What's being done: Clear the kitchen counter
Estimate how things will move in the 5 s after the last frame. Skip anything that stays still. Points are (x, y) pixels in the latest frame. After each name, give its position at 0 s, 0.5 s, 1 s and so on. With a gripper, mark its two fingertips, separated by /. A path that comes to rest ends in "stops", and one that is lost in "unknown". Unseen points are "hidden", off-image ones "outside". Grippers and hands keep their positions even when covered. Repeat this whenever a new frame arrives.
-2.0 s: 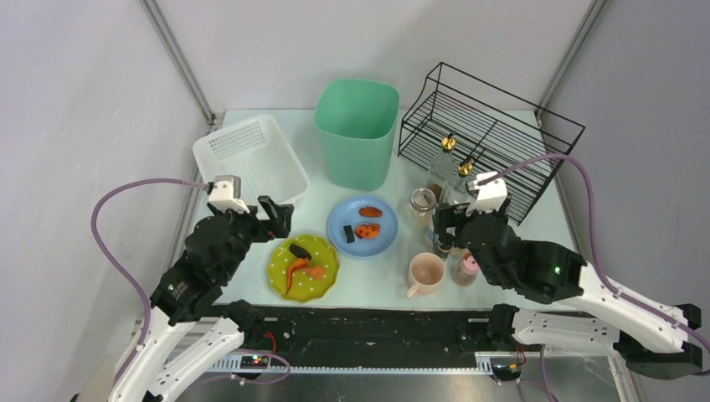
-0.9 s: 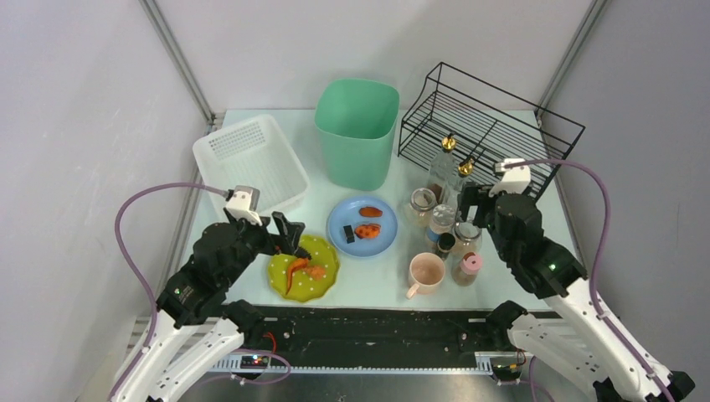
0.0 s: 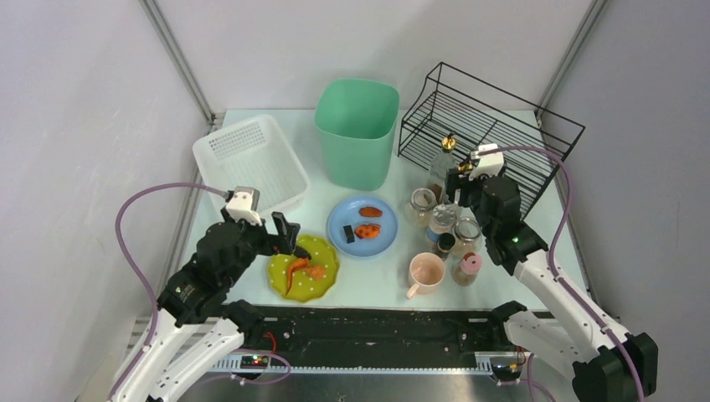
square glass bottle with gold spout: (457, 193) (457, 193) (458, 193) (458, 192) (466, 186) (481, 176) (496, 166) (520, 139) (551, 90) (557, 75) hidden
robot's right gripper: (447, 178)/(477, 174) (448, 181)/(474, 177) (453, 177)/(475, 175) (453, 174)/(474, 172) (457, 172)/(467, 171) (465, 173)/(476, 172) (490, 146)/(503, 145) (526, 101)/(542, 102) (573, 45)/(589, 49) (575, 38)/(589, 42) (576, 38)/(590, 42)

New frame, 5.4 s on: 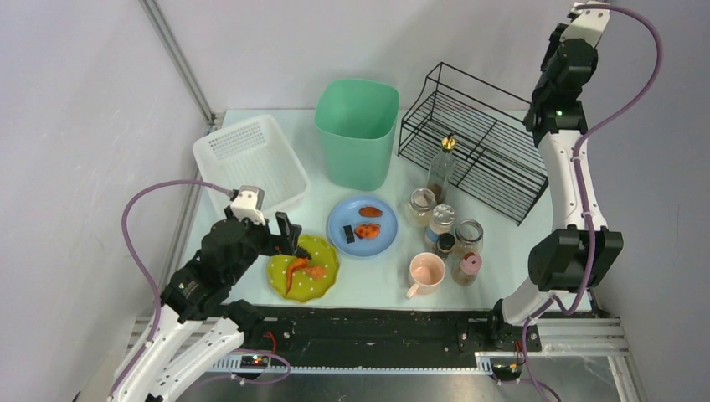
square glass bottle with gold spout: hidden hidden (491, 69) (469, 71) stops
robot's right gripper: (568, 43)/(581, 46) (538, 44)/(551, 47) (501, 35)/(512, 37) (476, 39)/(487, 41) (468, 37)/(490, 41) (470, 46)/(501, 49) (478, 67)/(513, 71) (445, 154)/(475, 152) (439, 163)/(465, 163) (438, 150)/(462, 150) (436, 148)/(453, 148)

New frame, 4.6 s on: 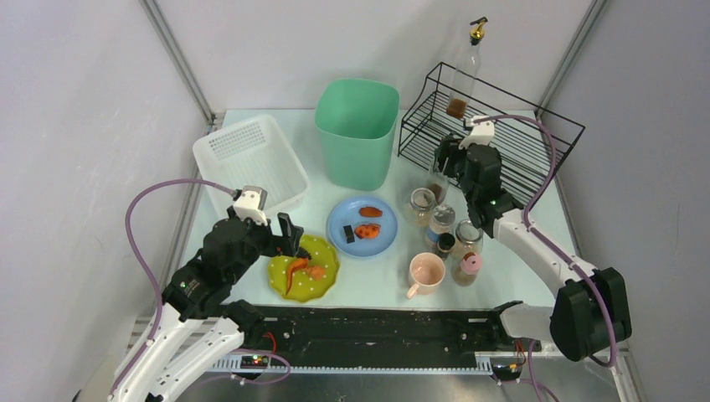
round glass bottle with gold spout: (440, 171) (440, 171) (439, 169) (454, 117) (503, 78) (516, 66) (514, 62) (509, 59) stops
robot's right gripper: (437, 150)/(459, 150) (441, 147)/(450, 147) (434, 150)/(444, 148) (456, 94)/(469, 93) (517, 43)/(532, 44) (524, 29)/(538, 30) (522, 25)/(535, 26) (517, 20)/(530, 21) (518, 17)/(530, 18) stops

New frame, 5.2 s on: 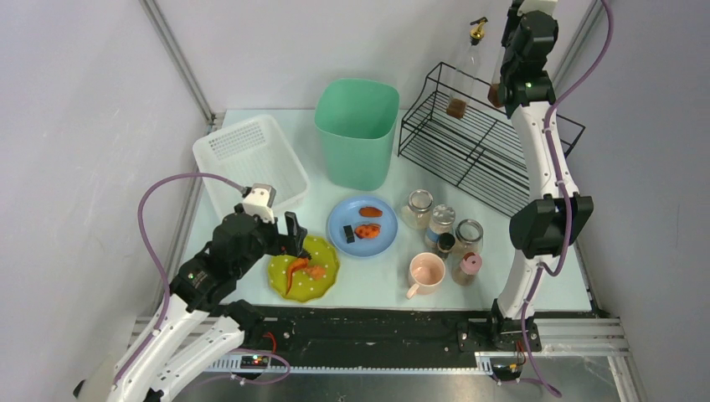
round glass bottle with gold spout: (509, 58) (506, 71) (496, 76) (487, 81) stops
tall shaker with blue label: (439, 225) (439, 225) (439, 225) (439, 225) (439, 225) (439, 225) (439, 225) (439, 225) (439, 225) (444, 213) (468, 164)
robot's right gripper: (521, 18)/(534, 19) (518, 37)/(529, 38) (489, 49)/(500, 49) (489, 50)/(499, 51) (487, 51)/(518, 55) (491, 77)/(524, 83) (424, 164)/(456, 160) (427, 205)/(459, 204) (430, 218)/(456, 218) (436, 216)/(456, 216) (463, 157)/(487, 159)

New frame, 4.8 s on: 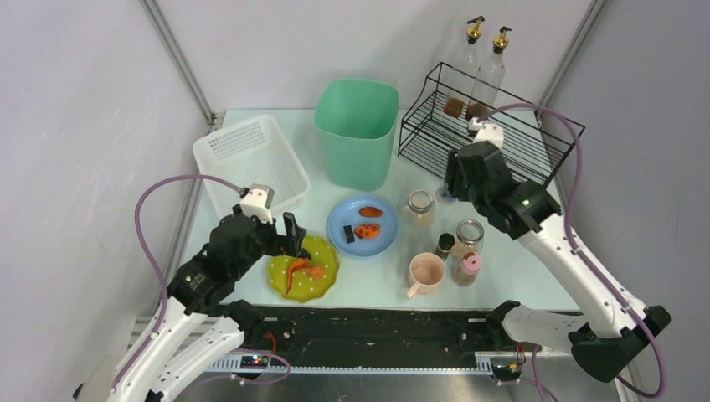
tall shaker with blue label: (454, 184) (500, 117) (524, 83) (520, 98) (513, 108) (510, 112) (511, 111) hidden (511, 110) stops
robot's right gripper: (450, 180)/(473, 181) (499, 111)/(523, 119) (528, 70)/(549, 82) (526, 87)/(544, 100) (511, 98)/(528, 109) (508, 98)/(527, 109) (505, 87)/(530, 102) (476, 95)/(506, 107) (430, 170)/(459, 171) (407, 191)/(439, 188) (404, 200)/(434, 197)

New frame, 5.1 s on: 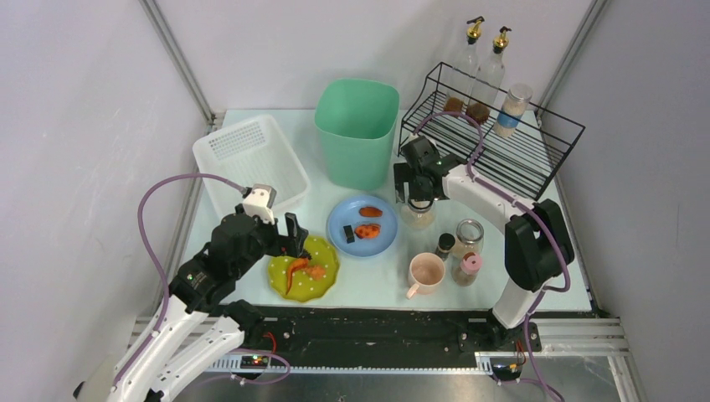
round glass jar of pale grains: (418, 209) (417, 211) (421, 187) (431, 130) (441, 113) stops
robot's right gripper: (403, 200)/(434, 197) (406, 199)/(429, 197) (410, 185)/(434, 184) (425, 114)/(452, 117) (435, 94)/(460, 99) (439, 102)/(463, 108) (438, 101)/(461, 107) (432, 99)/(461, 107) (430, 98)/(463, 105) (429, 155)/(463, 160) (451, 192)/(486, 200)

